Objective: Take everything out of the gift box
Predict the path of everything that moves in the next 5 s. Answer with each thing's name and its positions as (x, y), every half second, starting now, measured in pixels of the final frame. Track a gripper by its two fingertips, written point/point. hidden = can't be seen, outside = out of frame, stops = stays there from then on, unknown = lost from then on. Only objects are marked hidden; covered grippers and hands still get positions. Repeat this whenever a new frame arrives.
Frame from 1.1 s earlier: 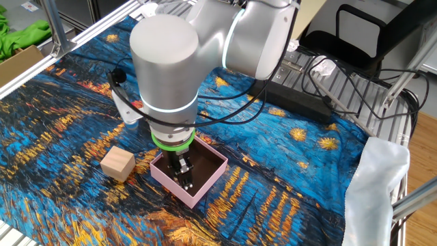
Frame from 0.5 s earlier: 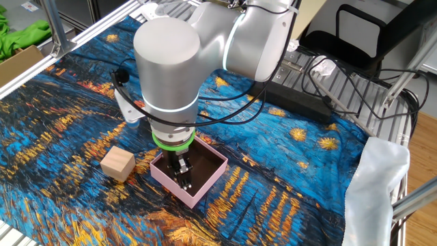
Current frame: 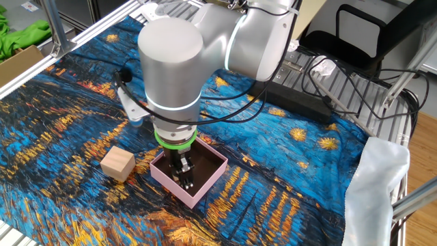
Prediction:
small wooden cube: (177, 178) (177, 178) (176, 177) (176, 177) (175, 176) (176, 173) (180, 165) (179, 159) (173, 153) (161, 150) (146, 149)
gripper: (184, 185)/(172, 161) (185, 184)/(173, 161) (185, 183)/(173, 162) (183, 180)/(175, 166) (181, 177)/(177, 170) (182, 173)/(177, 166) (185, 165)/(180, 158) (185, 157)/(179, 150) (178, 150)/(171, 143) (165, 149)/(157, 143) (149, 147)/(140, 143)

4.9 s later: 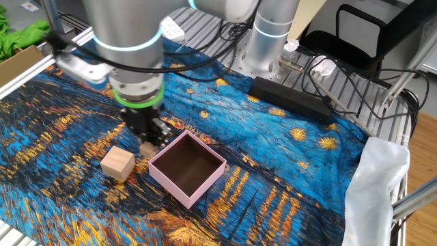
small wooden cube: (148, 149) (137, 149) (131, 150) (124, 152) (120, 154) (119, 156) stops
gripper: (152, 147)/(143, 143) (141, 147)/(131, 143) (132, 148)/(122, 145) (128, 149)/(118, 147) (125, 153)/(116, 150) (123, 156)/(114, 153) (123, 157)/(114, 154) (127, 158)/(110, 151) (131, 158)/(105, 148) stops

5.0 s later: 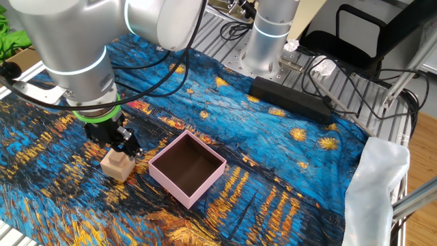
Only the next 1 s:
gripper: (131, 157)/(106, 147) (131, 158)/(106, 147) (146, 159)/(121, 148)

